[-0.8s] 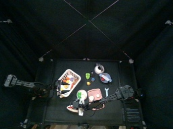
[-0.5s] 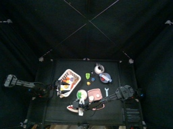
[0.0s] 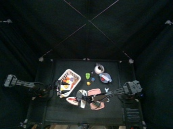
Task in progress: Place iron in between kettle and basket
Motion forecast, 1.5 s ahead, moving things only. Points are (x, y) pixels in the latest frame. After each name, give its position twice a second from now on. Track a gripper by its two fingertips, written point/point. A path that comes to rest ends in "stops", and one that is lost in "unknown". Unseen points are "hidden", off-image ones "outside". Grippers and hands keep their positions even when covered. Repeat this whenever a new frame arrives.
white and red toy iron: (73, 101) (76, 91) (78, 81) (81, 71)
robot's right gripper: (76, 99)/(76, 97) (81, 77)/(82, 76) (83, 69)/(83, 69) (80, 70)/(81, 69)

